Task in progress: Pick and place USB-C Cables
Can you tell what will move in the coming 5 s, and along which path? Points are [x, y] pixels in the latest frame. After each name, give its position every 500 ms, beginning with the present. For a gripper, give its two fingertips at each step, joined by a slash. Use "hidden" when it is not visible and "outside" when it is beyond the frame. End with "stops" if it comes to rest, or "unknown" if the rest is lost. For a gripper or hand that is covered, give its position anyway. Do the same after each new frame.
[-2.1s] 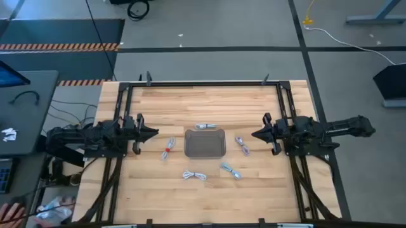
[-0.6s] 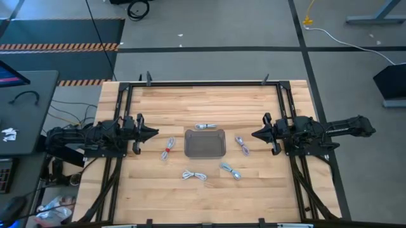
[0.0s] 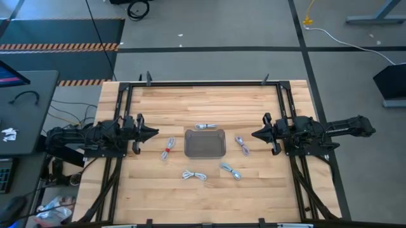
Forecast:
robot's left gripper: [159, 132]/[159, 133] [156, 126]/[156, 126] [155, 123]/[155, 125] [153, 114]/[155, 118] [159, 119]/[164, 124] [159, 133]/[167, 138] [161, 143]/[169, 148] [163, 148]/[171, 152] [169, 151]/[176, 154] [171, 152]/[172, 152] [175, 138]/[176, 138]
robot's right gripper: [252, 135]/[252, 134] [252, 135]/[252, 134] [256, 130]/[256, 130] [266, 119]/[265, 118] [270, 111]/[270, 111] [276, 112]/[276, 112] [277, 113]/[276, 112] [281, 113]/[281, 112] stops

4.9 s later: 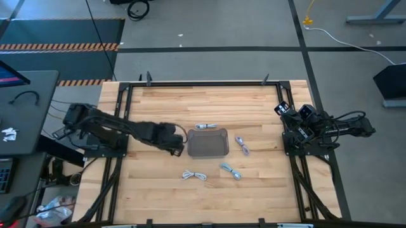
white cable with red tie: hidden [193, 120] [204, 138] [207, 146] stops
robot's left gripper: [172, 143]/[173, 143] [193, 124]/[193, 125] [205, 146]/[205, 147] [202, 149]/[202, 149] [203, 147]/[203, 148] [203, 143]/[203, 150] [210, 131]/[212, 139] [210, 117]/[213, 125] [210, 117]/[212, 125] stops
robot's right gripper: [283, 114]/[283, 114] [283, 114]/[283, 113] [283, 114]/[283, 113] [283, 114]/[283, 113] [283, 114]/[283, 113] [283, 114]/[283, 113] [258, 122]/[258, 122] [259, 139]/[260, 138] [249, 149]/[252, 146] [244, 155]/[247, 152] [244, 153]/[245, 152]

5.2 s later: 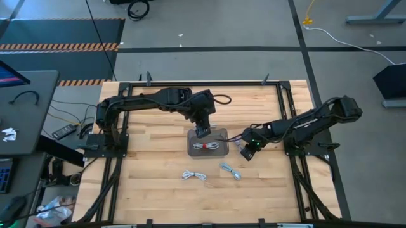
white cable with purple tie: [240, 146] [239, 132] [220, 128] [207, 140] [207, 148] [208, 148] [209, 149] stops
robot's left gripper: [207, 118]/[209, 126] [201, 111]/[204, 120] [186, 100]/[190, 109] [184, 102]/[187, 111] [184, 102]/[187, 111] [184, 102]/[187, 111] [184, 102]/[188, 111] [184, 102]/[187, 111] [179, 103]/[181, 112] [176, 102]/[178, 112] [176, 103]/[178, 113]
robot's right gripper: [244, 152]/[245, 152] [245, 137]/[245, 136] [224, 137]/[224, 136] [217, 148]/[217, 147] [217, 148]/[217, 148] [218, 148]/[218, 148] [219, 150]/[218, 147] [221, 144]/[220, 140] [232, 159]/[233, 154] [231, 175]/[234, 172] [235, 183]/[241, 177]

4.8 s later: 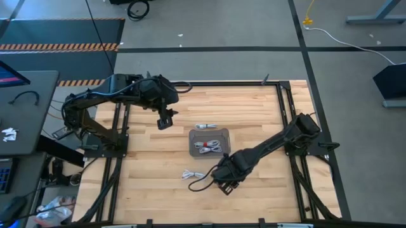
robot's right gripper: [234, 184]/[238, 180] [233, 181]/[238, 175] [233, 179]/[237, 174] [233, 182]/[234, 180] [224, 150]/[225, 148] [216, 138]/[216, 137] [215, 144]/[215, 143] [212, 135]/[212, 134] [214, 138]/[214, 137] [215, 141]/[215, 140] [216, 142]/[215, 139]

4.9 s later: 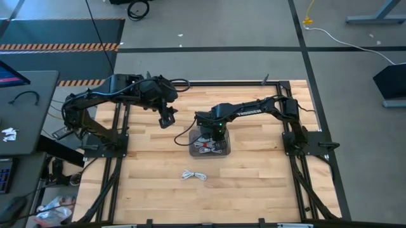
white cable with black tie: [194, 175] [194, 175] [194, 175] [194, 175] [194, 175] [194, 175] [194, 175] hidden [196, 143] [190, 115] [185, 105]
robot's left gripper: [174, 102]/[178, 111] [174, 102]/[178, 111] [173, 111]/[176, 121] [174, 136]/[176, 146] [187, 155]/[188, 163] [192, 168]/[192, 175] [190, 171]/[190, 177] [191, 172]/[191, 173] [191, 155]/[191, 156] [188, 112]/[188, 113] [184, 104]/[184, 104]
robot's right gripper: [216, 142]/[215, 140] [213, 140]/[213, 136] [219, 114]/[219, 110] [239, 77]/[241, 73] [245, 70]/[247, 66] [245, 69]/[247, 65] [245, 69]/[246, 65] [245, 69]/[246, 65] [240, 72]/[241, 69] [221, 71]/[221, 67] [196, 91]/[195, 84]

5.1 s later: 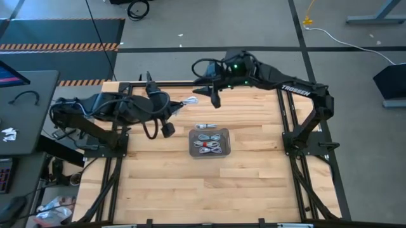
white cable with black tie: [184, 104] [183, 103] [183, 103] [182, 102] [192, 110] [202, 117] [212, 127] [211, 134] [210, 138] [210, 140] [209, 142]
robot's left gripper: [183, 104]/[183, 105] [179, 101]/[180, 102] [180, 101]/[180, 101] [180, 102]/[180, 102] [184, 107]/[186, 113] [179, 105]/[181, 112] stops
robot's right gripper: [193, 91]/[193, 83] [188, 106]/[186, 94] [188, 111]/[185, 99] [187, 102]/[186, 101] [192, 92]/[192, 91] [207, 108]/[207, 107] [217, 124]/[217, 124] [216, 131]/[217, 131] [215, 136]/[216, 136] stops

